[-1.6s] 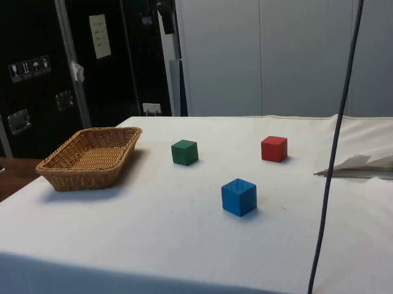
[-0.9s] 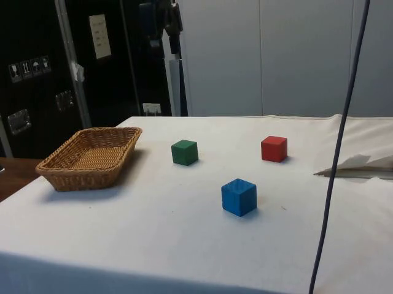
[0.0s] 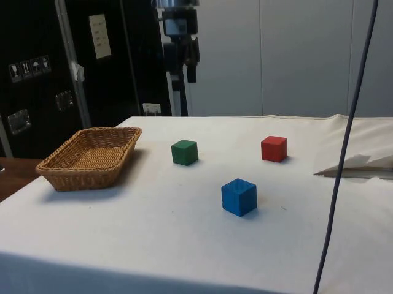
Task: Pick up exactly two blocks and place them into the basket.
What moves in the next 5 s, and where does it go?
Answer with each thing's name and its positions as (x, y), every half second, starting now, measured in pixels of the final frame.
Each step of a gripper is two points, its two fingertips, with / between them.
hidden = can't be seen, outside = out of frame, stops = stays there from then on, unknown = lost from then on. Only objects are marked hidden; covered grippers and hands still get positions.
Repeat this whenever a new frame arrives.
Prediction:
green block: (185, 153) (185, 153) (185, 153) (185, 153) (185, 153) (185, 153) (183, 152) (180, 151) (166, 137) (147, 122) (131, 118)
robot gripper: (177, 90)/(192, 82) (173, 110)/(188, 100) (170, 130)/(184, 118) (172, 141)/(186, 128) (172, 151)/(188, 138) (172, 157)/(188, 144) (172, 157)/(186, 146) (171, 156)/(182, 146) (157, 142)/(168, 134) (138, 128)/(149, 120) (120, 124)/(132, 116)

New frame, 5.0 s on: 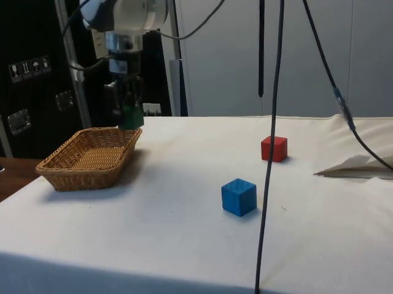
green block: (131, 118) (112, 127) (94, 137) (90, 151) (86, 164) stops
robot gripper: (120, 124)/(132, 116) (102, 133)/(114, 125) (83, 142)/(96, 134) (76, 154)/(94, 144) (69, 166)/(92, 154) (66, 160)/(91, 149) (62, 138)/(87, 130) (63, 119)/(89, 115) (64, 112)/(91, 108) (64, 110)/(90, 105) (63, 109)/(89, 102)

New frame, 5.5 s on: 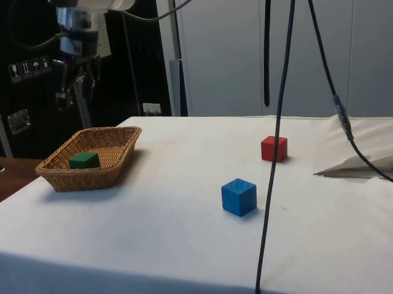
robot gripper: (63, 108)/(87, 100) (63, 108)/(87, 99) (62, 103)/(87, 94) (60, 102)/(85, 92) (66, 105)/(90, 95) (80, 120)/(102, 109) (96, 137)/(114, 123) (102, 140)/(120, 125) (101, 137)/(119, 123) (101, 135)/(119, 121) (107, 143)/(123, 128)

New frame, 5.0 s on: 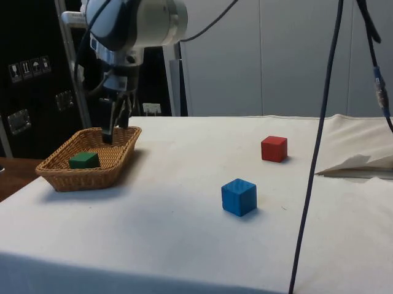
robot gripper: (107, 143)/(123, 128) (122, 147)/(136, 131) (137, 151)/(149, 134) (152, 155)/(162, 137) (165, 148)/(173, 130) (171, 142)/(179, 125) (176, 135)/(183, 121) (182, 133)/(187, 121) (193, 132)/(196, 121) (208, 131)/(210, 120) (222, 131)/(221, 119)

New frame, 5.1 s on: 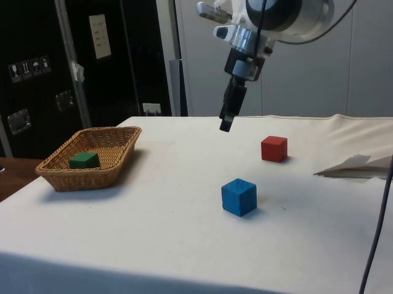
robot gripper: (224, 131)/(223, 119) (224, 133)/(227, 121) (226, 135)/(230, 123) (230, 132)/(236, 119) (236, 132)/(244, 119) (244, 134)/(254, 120) (252, 136)/(263, 124) (258, 137)/(271, 127) (262, 136)/(276, 128) (264, 137)/(278, 130) (263, 139)/(278, 132)

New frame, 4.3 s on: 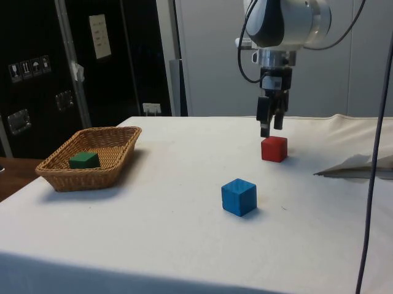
red block: (274, 149) (274, 149) (274, 149) (274, 149) (274, 149) (274, 149) (271, 149) (260, 144) (240, 134) (222, 124) (211, 115)
robot gripper: (265, 137)/(278, 129) (264, 138)/(278, 131) (263, 140)/(278, 134) (264, 144)/(279, 137) (266, 149)/(280, 141) (267, 155)/(281, 145) (267, 155)/(278, 147) (257, 150)/(267, 143) (237, 140)/(248, 134) (218, 129)/(230, 124) (207, 120)/(218, 115)

